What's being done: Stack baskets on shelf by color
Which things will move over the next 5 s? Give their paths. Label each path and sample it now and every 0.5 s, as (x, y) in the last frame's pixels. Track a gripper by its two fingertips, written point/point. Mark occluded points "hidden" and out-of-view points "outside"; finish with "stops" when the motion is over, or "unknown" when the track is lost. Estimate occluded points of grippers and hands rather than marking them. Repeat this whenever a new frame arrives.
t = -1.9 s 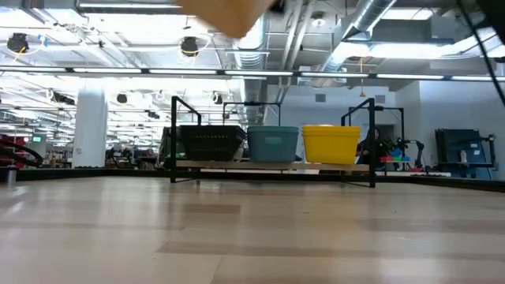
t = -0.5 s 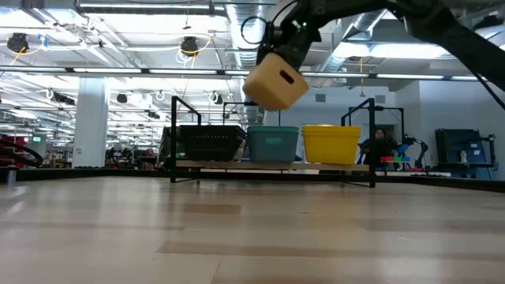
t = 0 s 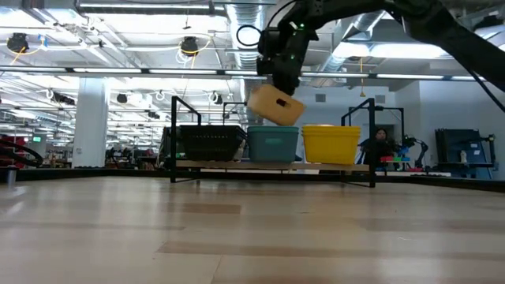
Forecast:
tan plastic basket: (276, 105) (279, 124) (281, 127) (284, 131) (284, 133) (282, 135) (280, 137) stops
yellow plastic baskets: (331, 144) (336, 144) stops
robot's right gripper: (273, 111)/(273, 111) (280, 129)/(280, 129) (279, 134)/(279, 134) (289, 134)/(289, 134) (282, 133)/(282, 133) (274, 117)/(274, 117) (279, 70)/(279, 71) (265, 84)/(265, 84) (261, 106)/(261, 106) (267, 122)/(267, 122) (259, 118)/(259, 118)

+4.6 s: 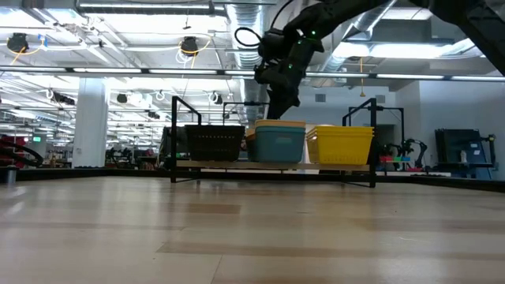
robot's right gripper: (266, 121)/(266, 121) (261, 123)/(261, 123) (264, 135)/(264, 135) (269, 136)/(270, 136) (269, 112)/(269, 112) (311, 113)/(311, 113) (323, 129)/(323, 129) (300, 132)/(300, 132) (305, 134)/(305, 134) (310, 131)/(310, 131) (327, 130)/(327, 130)

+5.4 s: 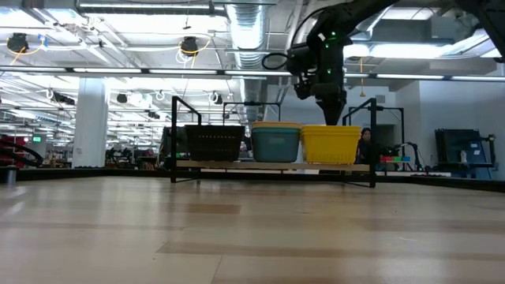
robot's left gripper: outside outside outside outside outside outside outside outside outside (202, 37)/(206, 36) (228, 96)/(228, 96)
robot's right gripper: (330, 132)/(330, 132) (324, 133)/(324, 133) (333, 133)/(333, 133) (327, 135)/(327, 135) (333, 148)/(333, 148) (330, 148)/(330, 148) (315, 123)/(315, 123) (251, 62)/(251, 62) (233, 36)/(233, 36) outside outside

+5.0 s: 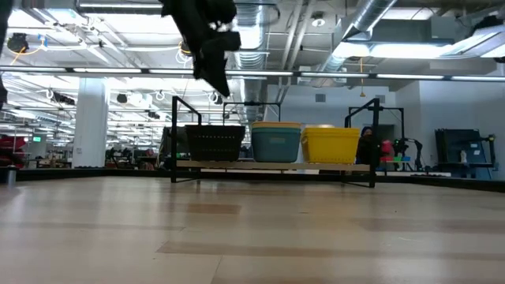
robot's left gripper: (228, 96)/(228, 96) (215, 128)/(215, 128) (216, 130)/(216, 130) (217, 140)/(217, 140) (218, 138)/(218, 138) (228, 134)/(228, 134) (232, 132)/(232, 132) (219, 133)/(219, 133) (195, 101)/(195, 101) (211, 113)/(211, 113) (207, 131)/(207, 131)

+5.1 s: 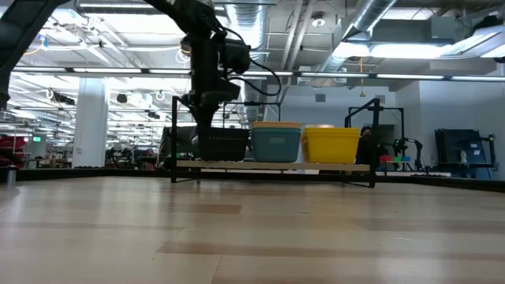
robot's left gripper: (205, 135)/(205, 135) (194, 136)/(194, 136) (215, 130)/(215, 130) (222, 112)/(222, 112) (214, 114)/(216, 114) (208, 122)/(211, 123) (213, 138)/(215, 140) (213, 145)/(213, 146) (229, 135)/(229, 135) (232, 132)/(232, 132) (226, 132)/(226, 132)

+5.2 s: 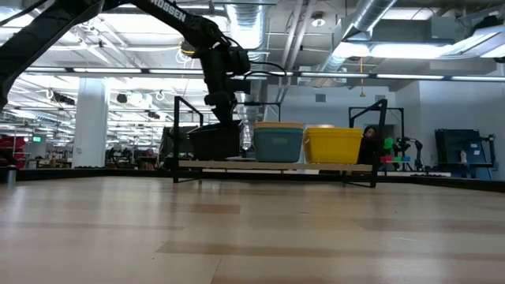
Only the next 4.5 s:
robot's left gripper: (231, 131)/(231, 131) (229, 144)/(229, 144) (233, 145)/(233, 145) (236, 144)/(235, 145) (238, 88)/(239, 85) outside outside (153, 8)/(153, 8) outside (134, 7)/(134, 7)

